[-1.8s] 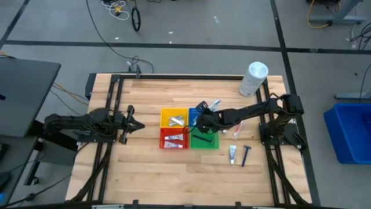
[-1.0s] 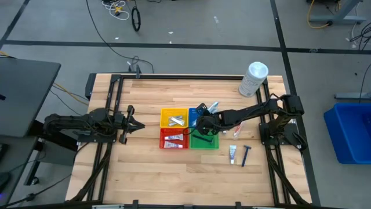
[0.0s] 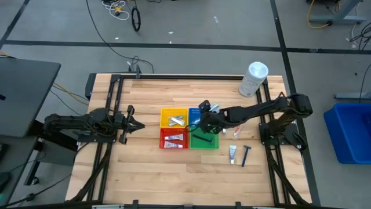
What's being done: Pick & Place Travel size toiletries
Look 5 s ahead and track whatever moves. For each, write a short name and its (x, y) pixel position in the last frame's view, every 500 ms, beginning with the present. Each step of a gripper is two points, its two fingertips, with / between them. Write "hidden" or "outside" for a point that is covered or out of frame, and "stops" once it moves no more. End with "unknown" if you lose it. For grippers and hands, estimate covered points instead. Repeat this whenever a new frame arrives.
robot's right gripper: (204, 118)/(200, 111) (206, 119)/(203, 111) (213, 126)/(211, 123) (216, 125)/(215, 123) (222, 117)/(221, 116) (231, 113)/(230, 111) (236, 113)/(235, 112) (240, 116)/(239, 115) (245, 121)/(243, 119) (246, 124)/(241, 120) (247, 126)/(240, 121)

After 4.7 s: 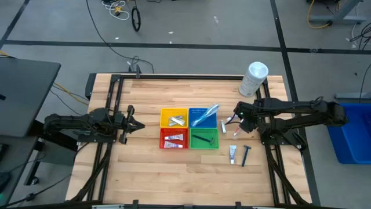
robot's right gripper: (247, 125)/(241, 120) (246, 127)/(240, 122) (244, 128)/(237, 123) (243, 128)/(236, 124) (243, 128)/(237, 124) (242, 128)/(238, 126) (241, 127)/(240, 126) (243, 127)/(241, 127) (245, 127)/(243, 127) (242, 125)/(241, 124) (240, 123)/(239, 122)

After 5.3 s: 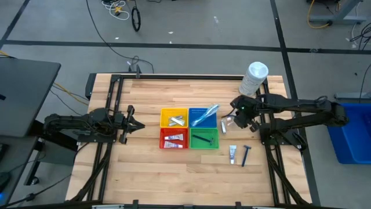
red toothbrush in clear wrapper: (237, 114) (233, 108) (231, 106) (227, 105) (223, 105) (219, 106) (214, 109) (211, 112) (209, 114) stops
robot's right gripper: (236, 120)/(235, 119) (228, 108)/(228, 107) (226, 107)/(226, 106) (222, 107)/(222, 106) (219, 107)/(219, 106) (216, 108)/(216, 106) (214, 107)/(214, 106) (210, 111)/(209, 110) (209, 117)/(208, 116) (207, 114)/(206, 113) (206, 114)/(205, 113)

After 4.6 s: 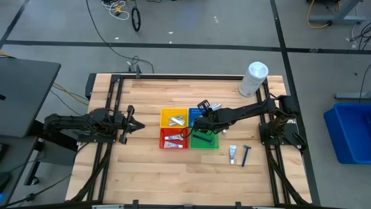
robot's right gripper: (207, 113)/(206, 112) (206, 114)/(205, 113) (206, 117)/(205, 114) (207, 118)/(204, 112) (207, 119)/(204, 114) (206, 118)/(205, 116) (207, 116)/(207, 115) (203, 114)/(203, 114) (200, 111)/(200, 110) (199, 108)/(199, 108) (201, 111)/(201, 111)

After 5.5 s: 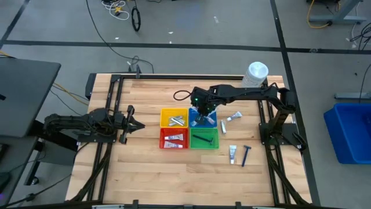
red toothbrush in clear wrapper: (202, 115) (202, 116) (200, 121) stops
robot's right gripper: (200, 113)/(200, 112) (199, 114)/(201, 111) (199, 111)/(201, 106) (197, 111)/(198, 108) (204, 112)/(204, 111) (213, 114)/(213, 113) (226, 113)/(225, 111) (231, 118)/(228, 110) (231, 121)/(227, 111) (231, 122)/(227, 113) (231, 123)/(226, 115)

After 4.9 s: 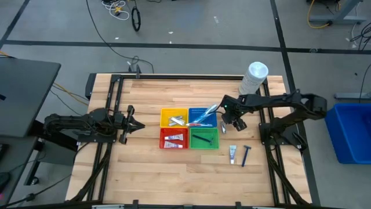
robot's right gripper: (231, 123)/(226, 115) (230, 122)/(226, 115) (229, 122)/(226, 116) (229, 121)/(227, 118) (229, 121)/(228, 119) (232, 121)/(230, 119) (234, 121)/(232, 119) (233, 118)/(232, 116) (234, 117)/(233, 115) (229, 123)/(229, 120) (226, 126)/(225, 123)

